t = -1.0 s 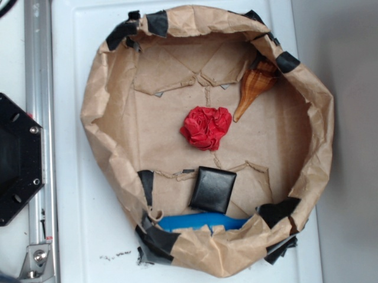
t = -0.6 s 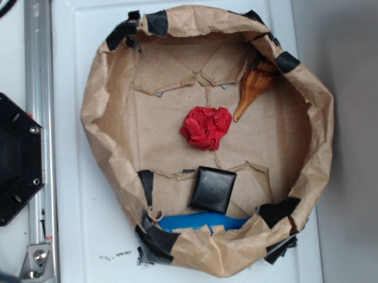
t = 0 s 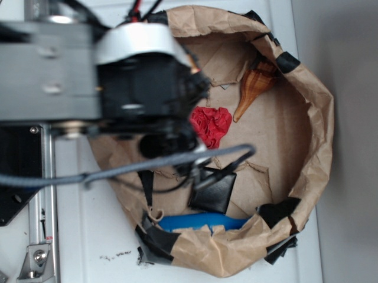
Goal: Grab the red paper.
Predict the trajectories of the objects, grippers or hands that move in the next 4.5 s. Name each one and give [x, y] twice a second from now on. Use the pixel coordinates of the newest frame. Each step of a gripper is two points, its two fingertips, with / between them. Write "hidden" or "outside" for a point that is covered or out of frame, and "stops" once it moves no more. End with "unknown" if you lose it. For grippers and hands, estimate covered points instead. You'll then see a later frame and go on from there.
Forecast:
crumpled red paper: [206, 127] [205, 127] [200, 126] [187, 122] [193, 120] [193, 120] [193, 118] [193, 116] [188, 115] [190, 120]
black robot gripper: [127, 97]/[192, 83] [176, 109]/[230, 103] [183, 118]/[228, 112] [173, 101]/[232, 92] [174, 80]/[248, 68] [181, 98]/[241, 96] [186, 99]/[240, 106] [191, 100]/[239, 116] [189, 106]/[235, 124] [192, 106]/[260, 123]

